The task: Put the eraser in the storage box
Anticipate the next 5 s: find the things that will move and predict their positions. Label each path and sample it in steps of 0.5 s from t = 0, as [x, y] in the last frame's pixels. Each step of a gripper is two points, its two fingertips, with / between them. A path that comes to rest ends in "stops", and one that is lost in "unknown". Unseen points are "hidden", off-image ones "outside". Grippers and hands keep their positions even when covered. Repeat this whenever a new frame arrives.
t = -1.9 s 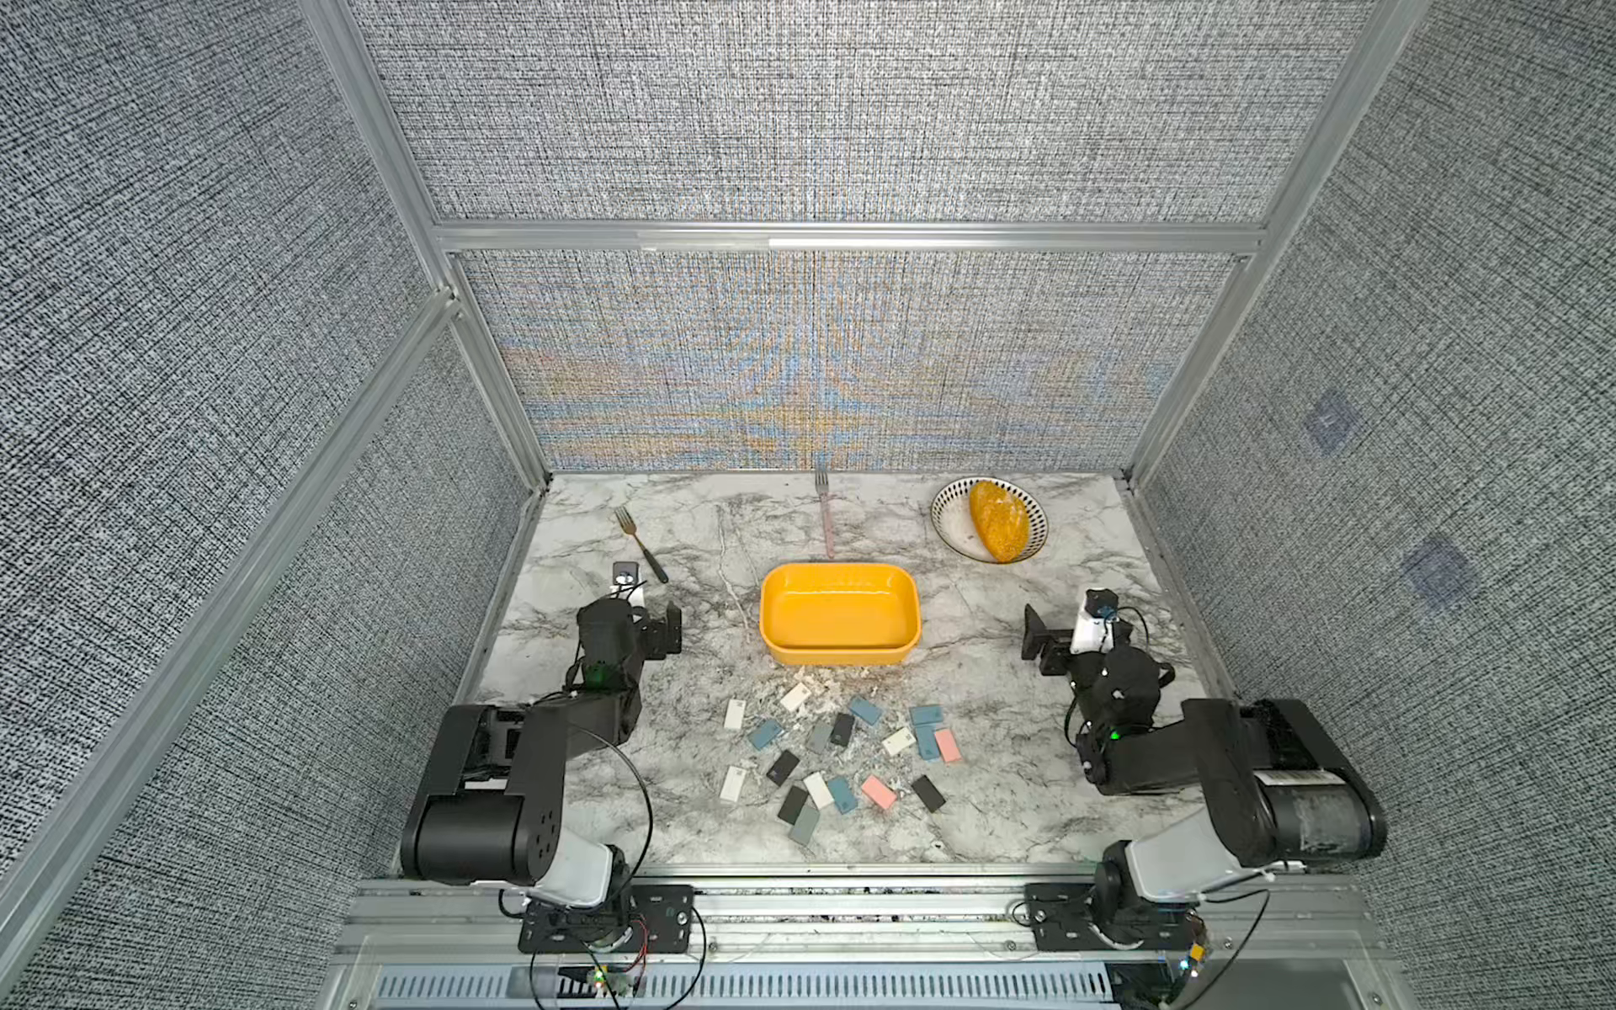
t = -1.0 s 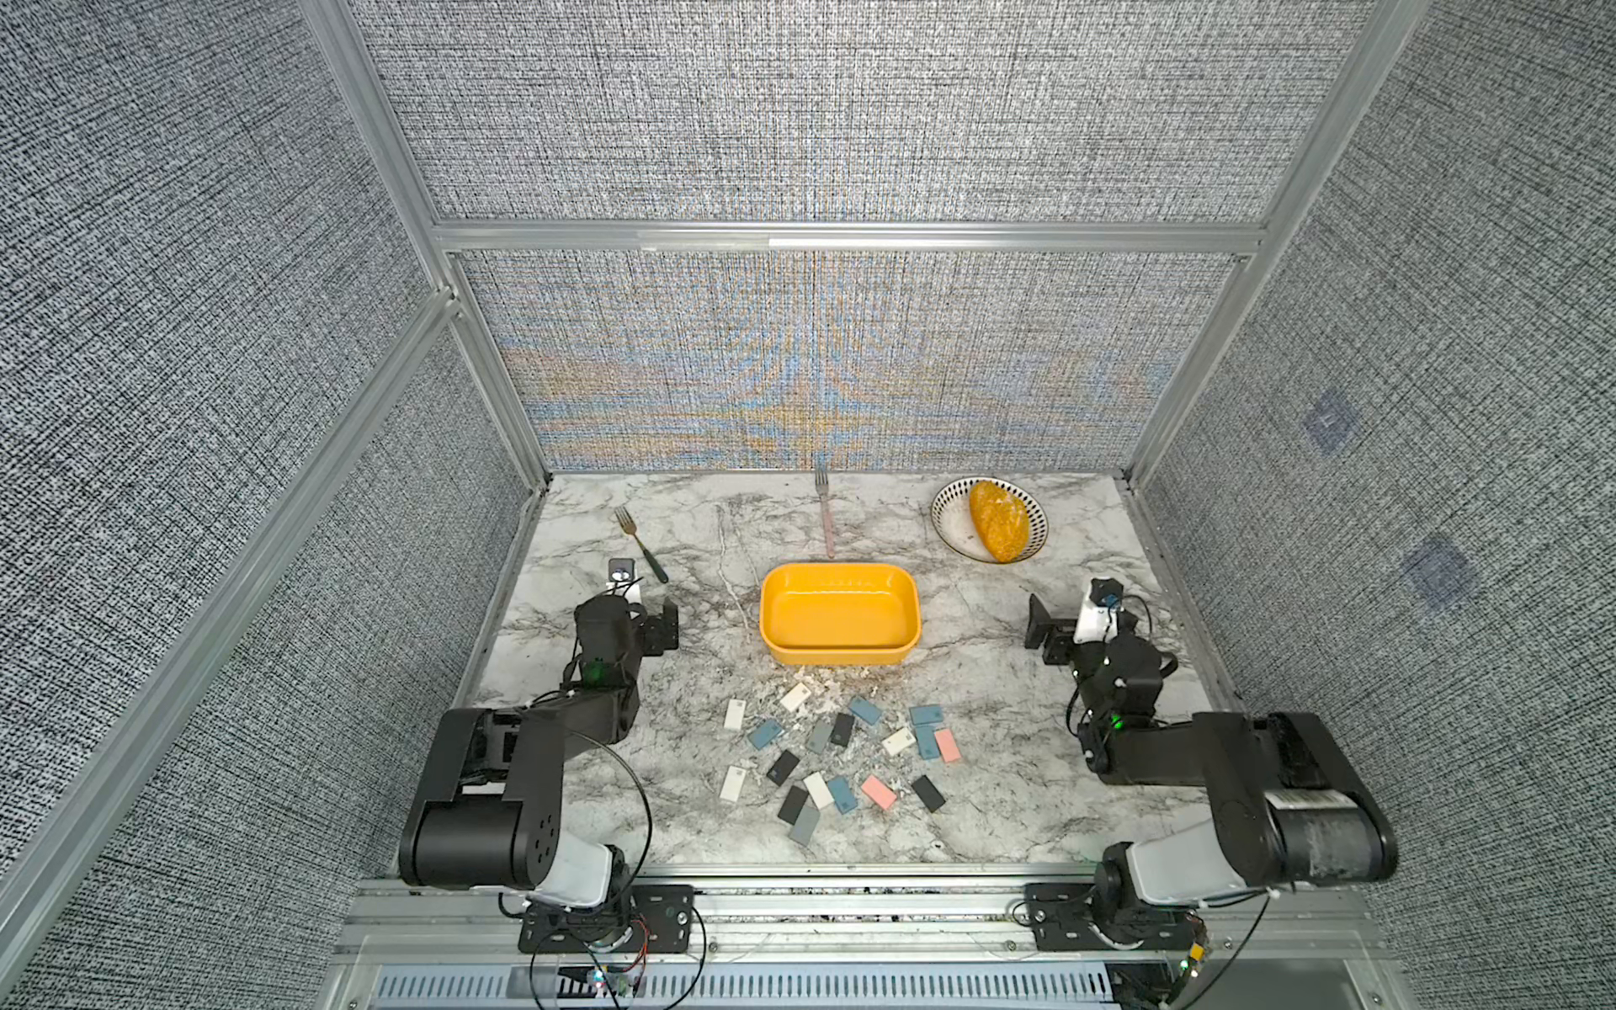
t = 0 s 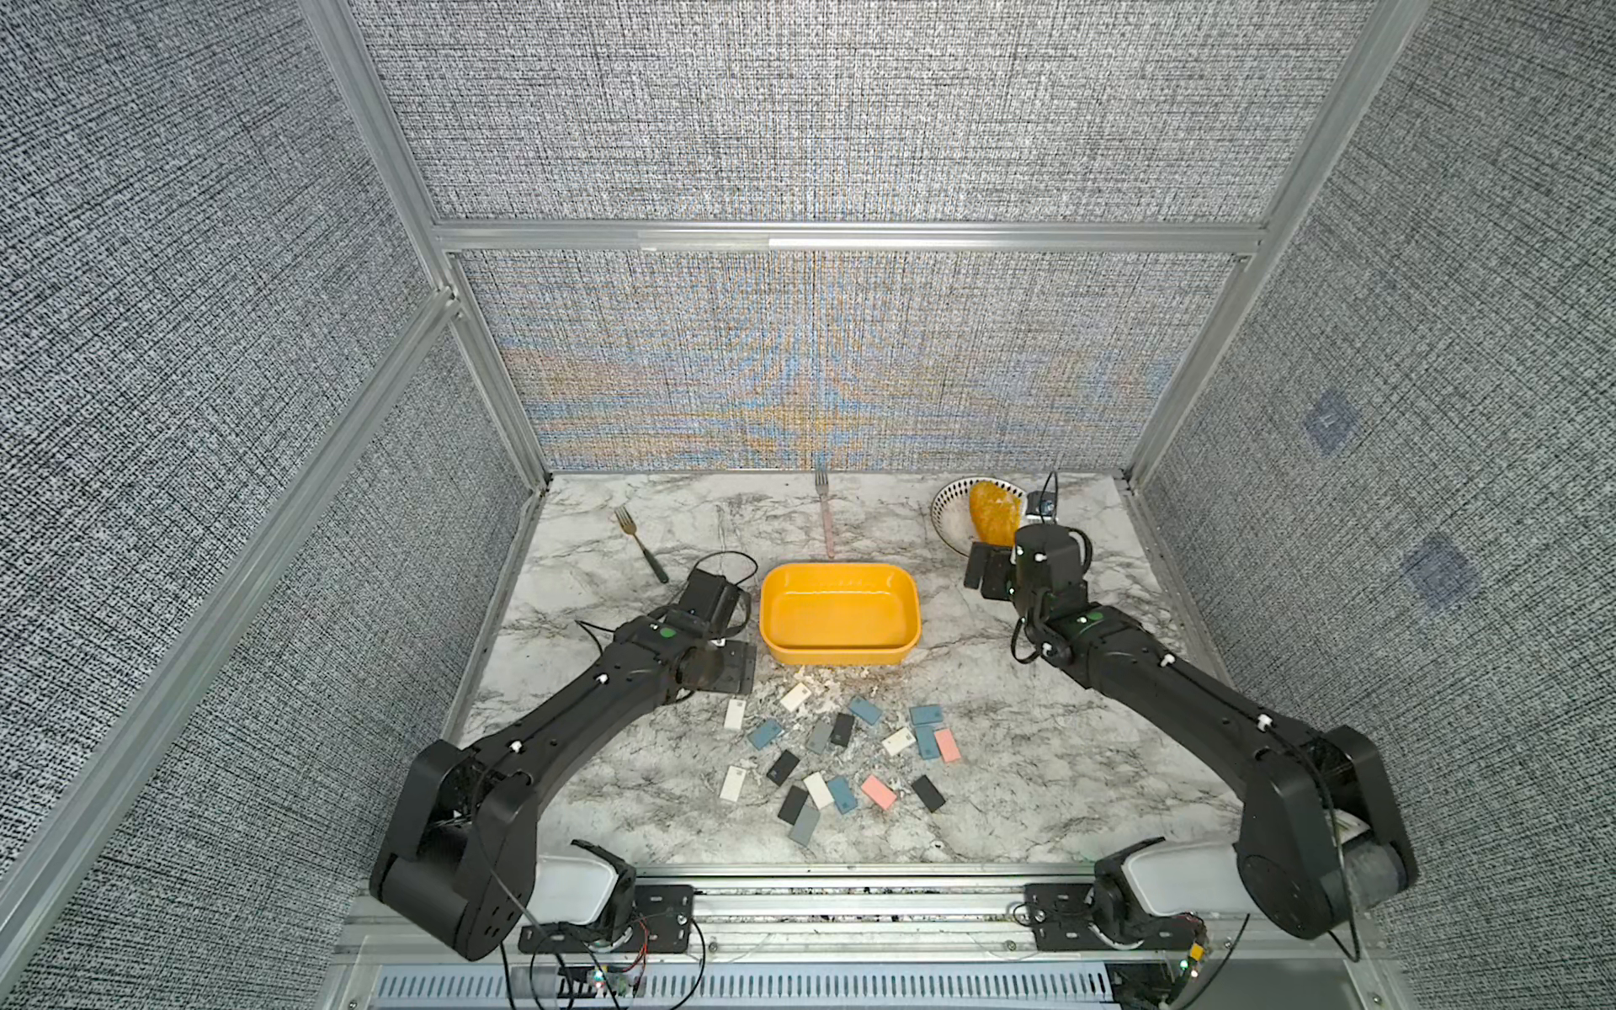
left gripper: [720, 672]/[747, 674] [722, 712]/[750, 715] [722, 715]/[747, 717] [725, 715]/[742, 717] [725, 715]/[743, 717] [727, 702]/[745, 705] [734, 648]/[752, 650] [768, 615]/[785, 618] [789, 596]/[806, 598] stops
right gripper: [972, 561]/[990, 563] [972, 588]/[990, 591] [975, 596]/[992, 598] [975, 609]/[992, 611] stops

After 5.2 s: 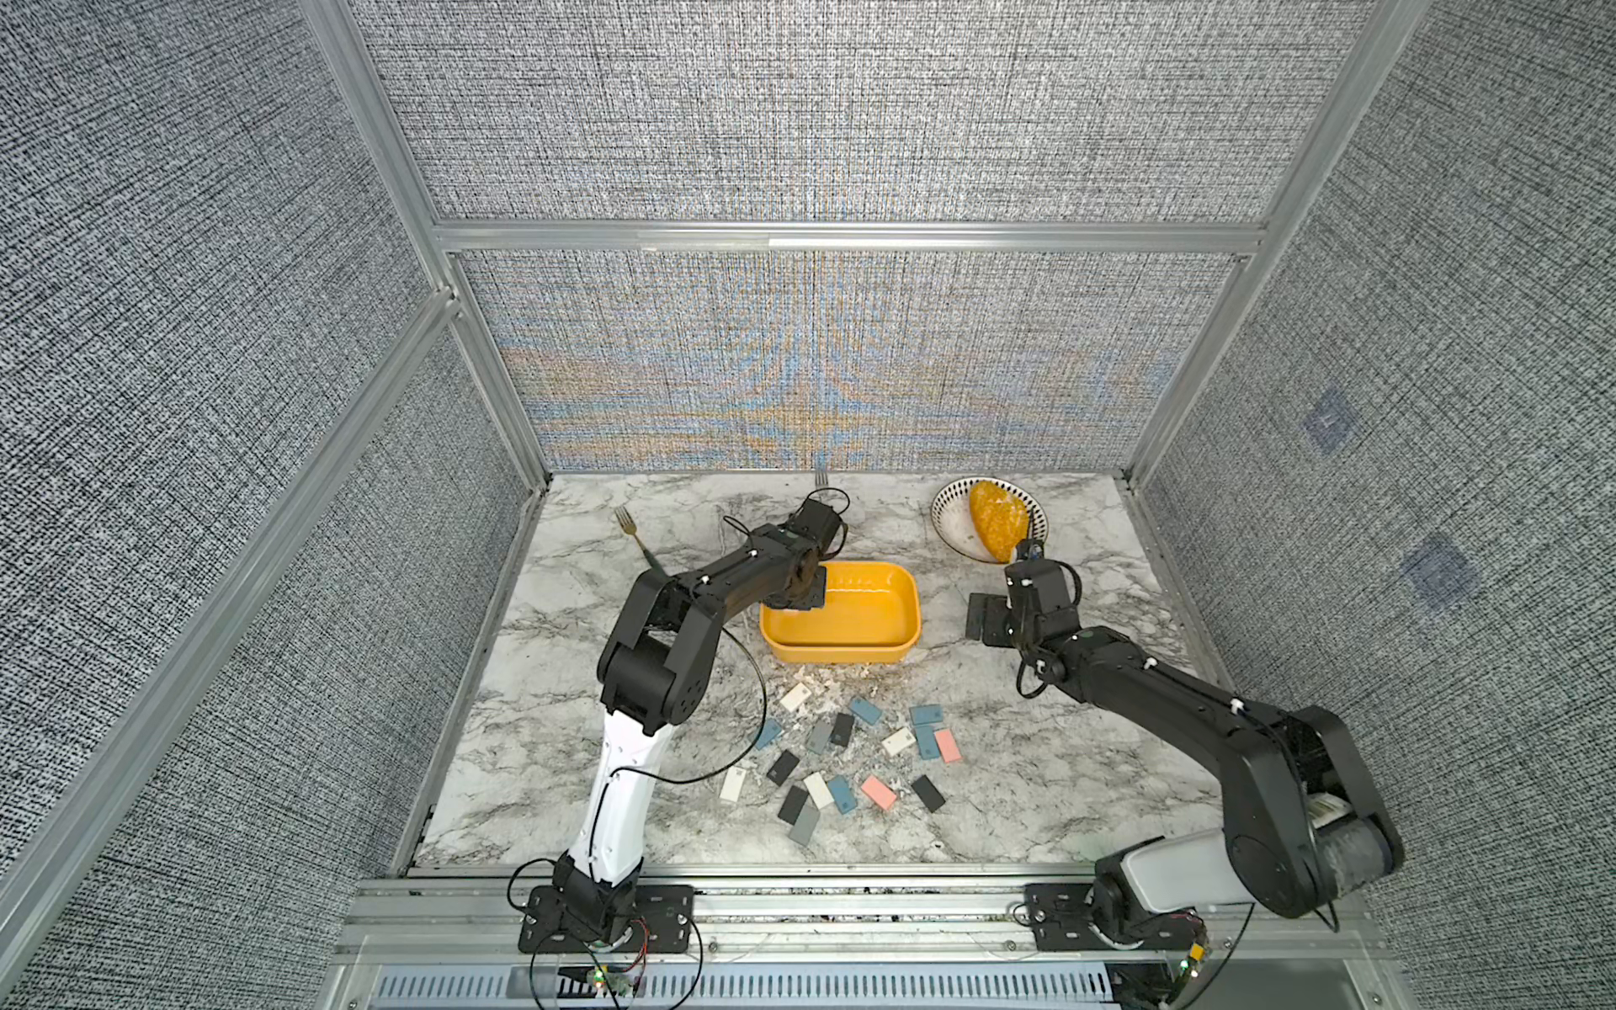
left gripper: [785, 596]/[803, 598] [783, 598]/[805, 601] [798, 578]/[821, 581] [747, 646]/[770, 654] [758, 730]/[780, 740] [758, 730]/[778, 740] [758, 730]/[776, 740] [759, 730]/[775, 740] [760, 730]/[775, 740] [773, 667]/[788, 674] [798, 606]/[814, 611]

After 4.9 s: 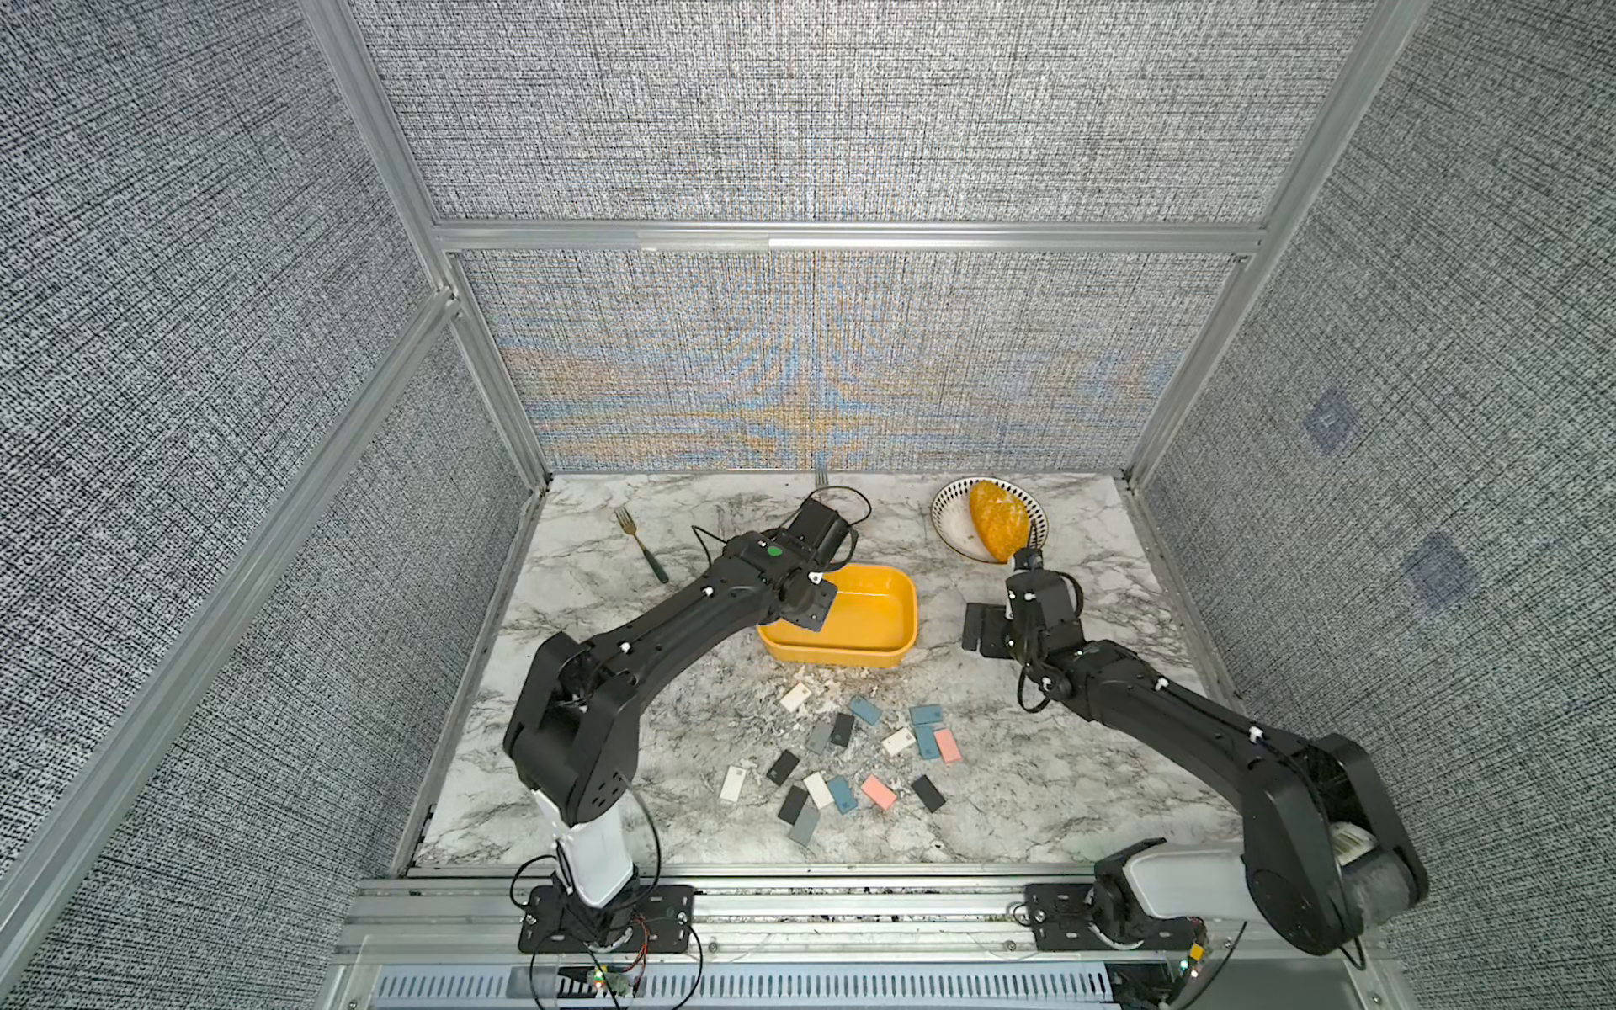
left gripper: [795, 609]/[811, 614] [808, 596]/[826, 601] [806, 594]/[824, 598] [802, 596]/[822, 598] [802, 592]/[825, 595] [802, 587]/[824, 593] [784, 634]/[806, 643] [778, 689]/[798, 702] stops

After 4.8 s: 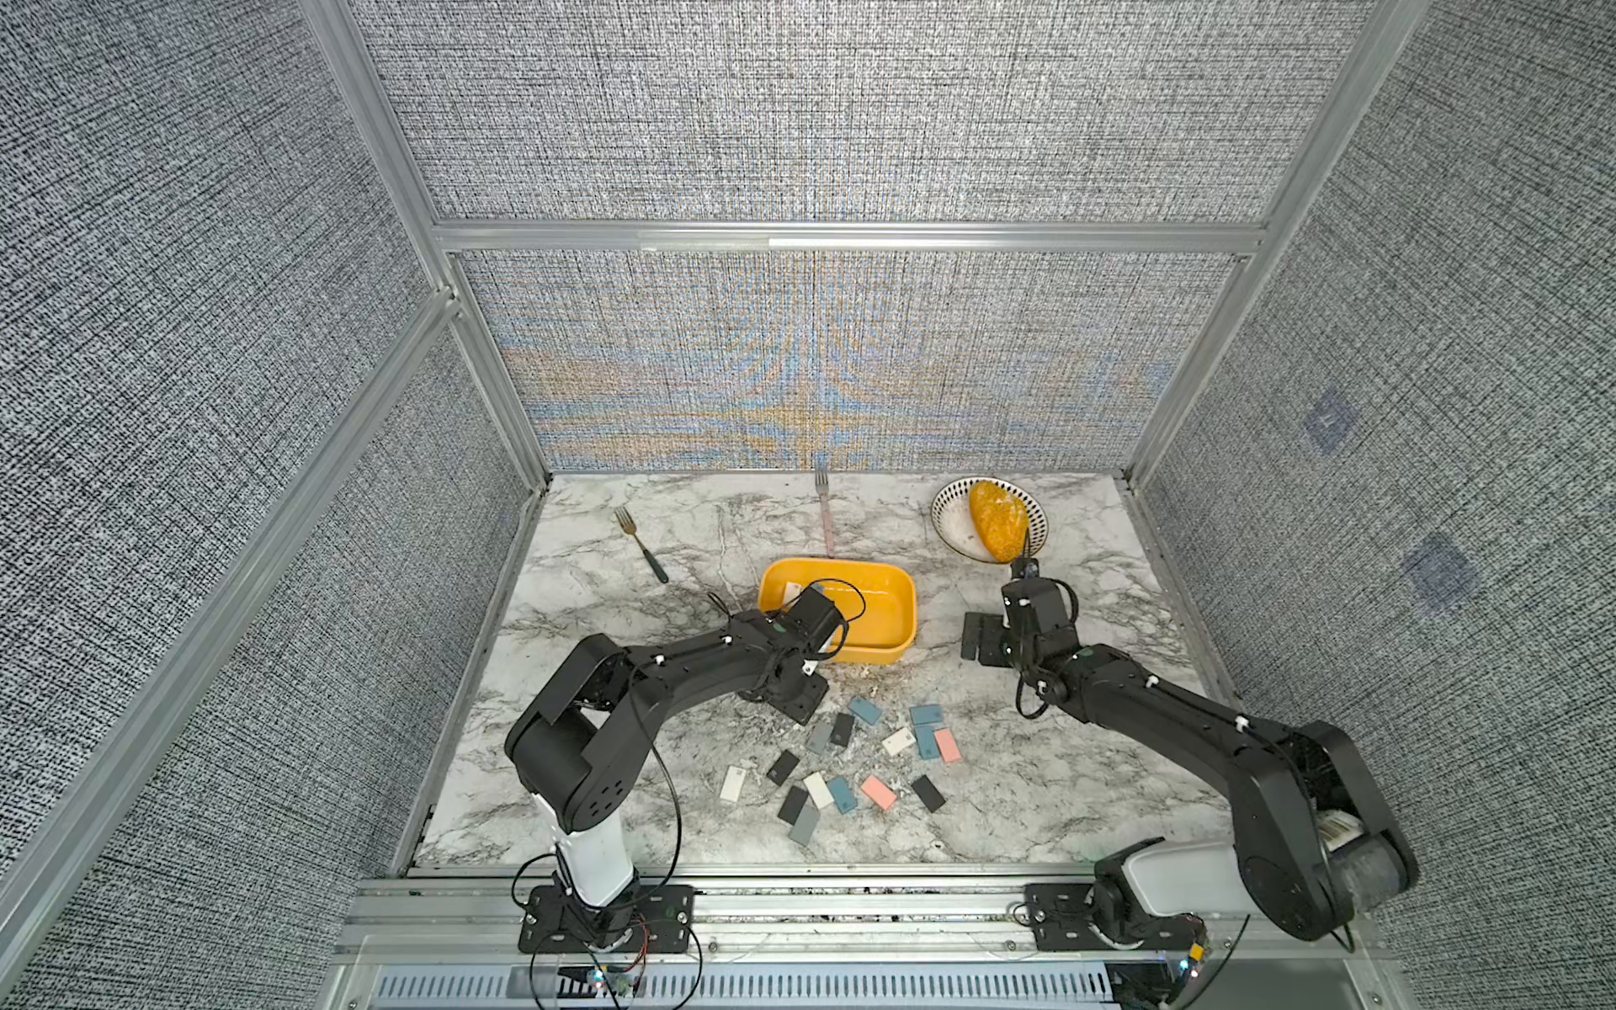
left gripper: [785, 692]/[803, 704] [785, 692]/[800, 702] [784, 692]/[799, 702] [783, 682]/[798, 692] [797, 645]/[812, 654] [814, 615]/[829, 622] [820, 601]/[835, 609] stops

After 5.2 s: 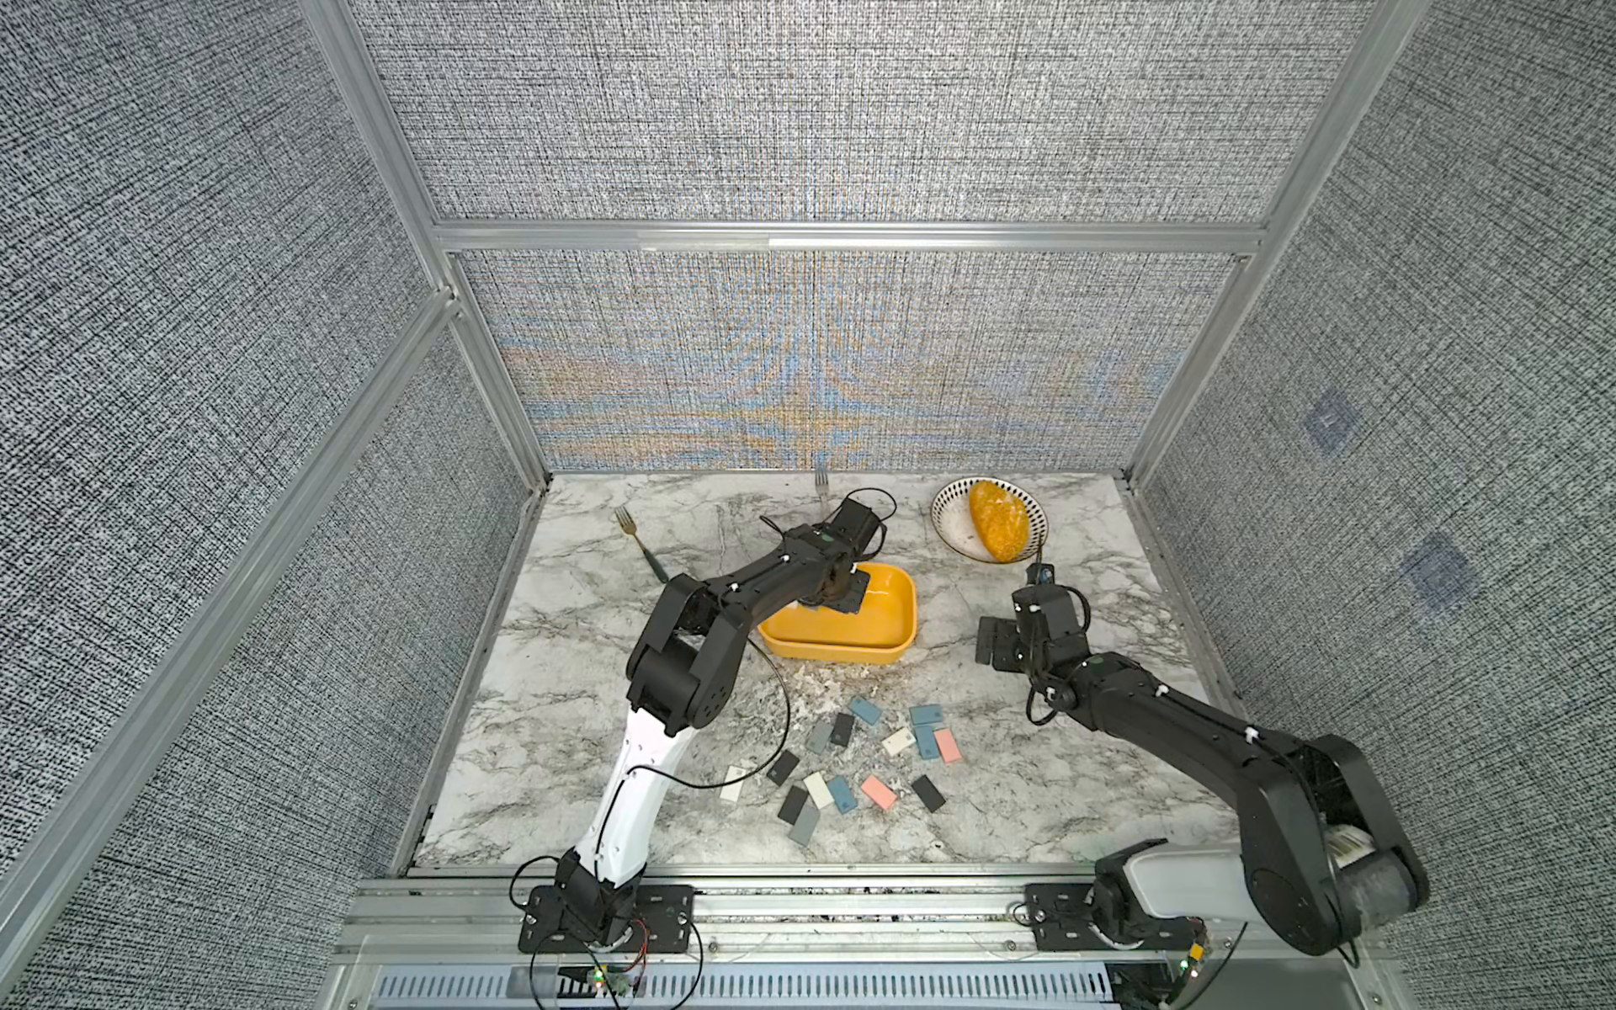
left gripper: [826, 593]/[846, 601] [827, 587]/[848, 594] [826, 584]/[848, 592] [786, 632]/[809, 640] [750, 680]/[773, 687] [742, 721]/[766, 728] [729, 756]/[754, 762] [722, 778]/[746, 783] [723, 780]/[744, 785] [728, 773]/[746, 778] [735, 757]/[753, 762]

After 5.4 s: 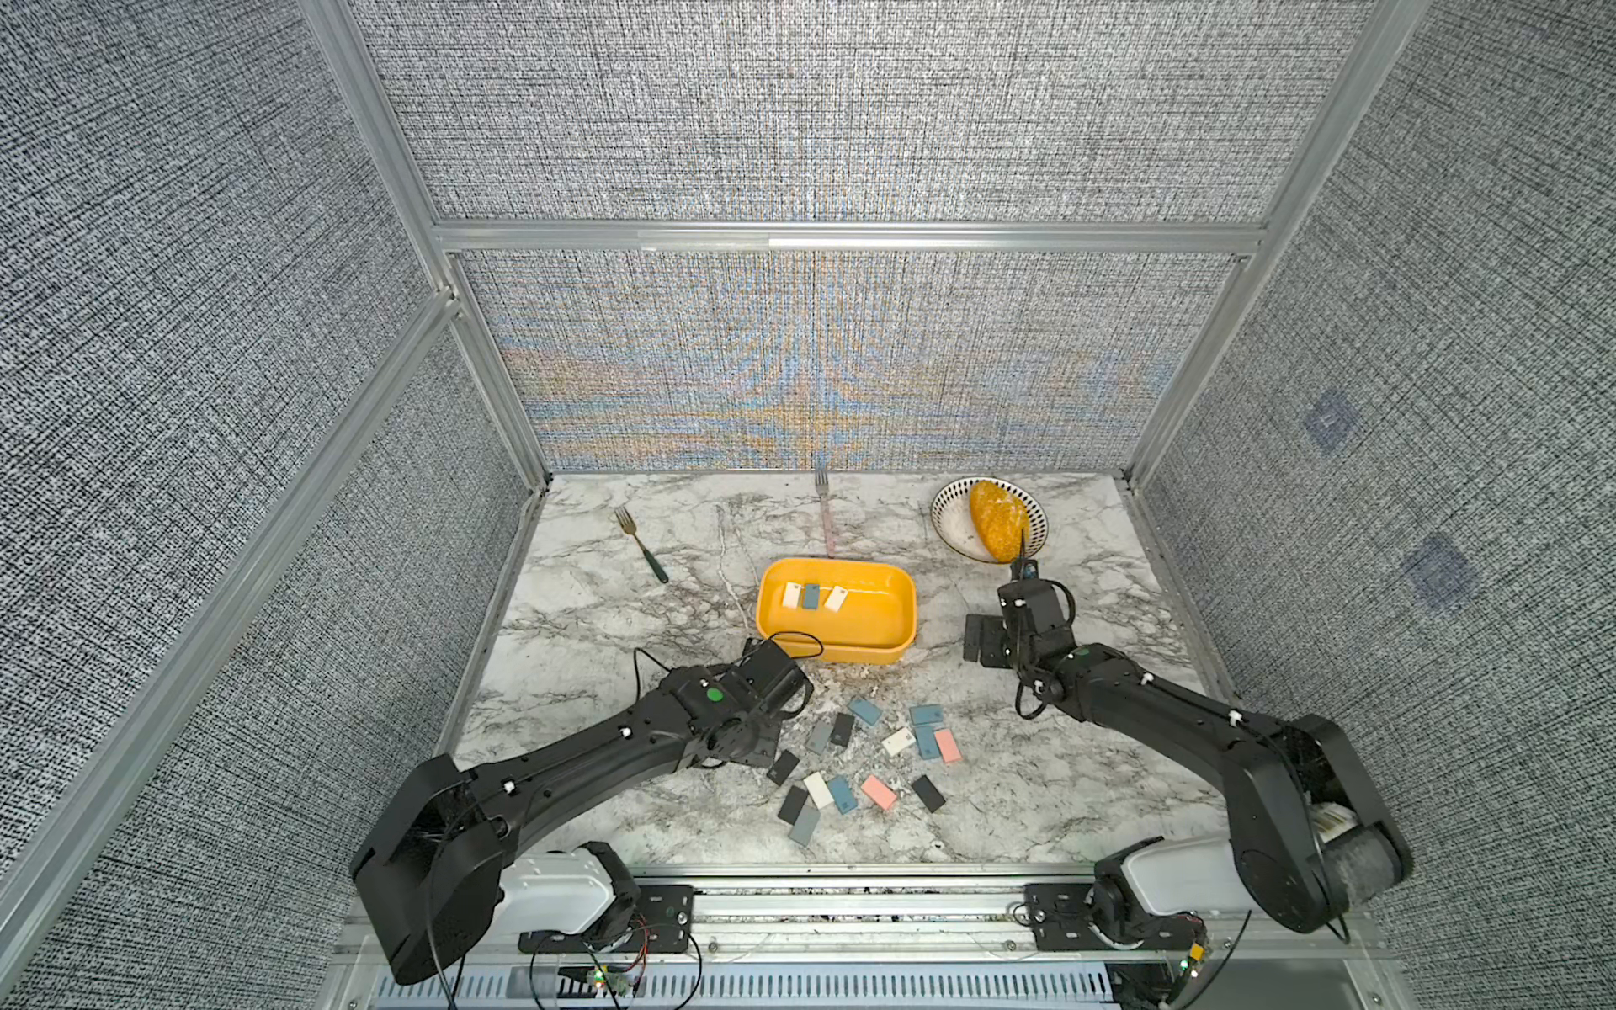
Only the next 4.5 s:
left gripper: [740, 745]/[758, 750] [778, 667]/[795, 672] [809, 614]/[826, 619] [822, 597]/[838, 602] [837, 589]/[853, 596] [845, 591]/[860, 598] [848, 593]/[864, 601] [848, 593]/[864, 601] [848, 591]/[869, 598] [850, 577]/[870, 585]

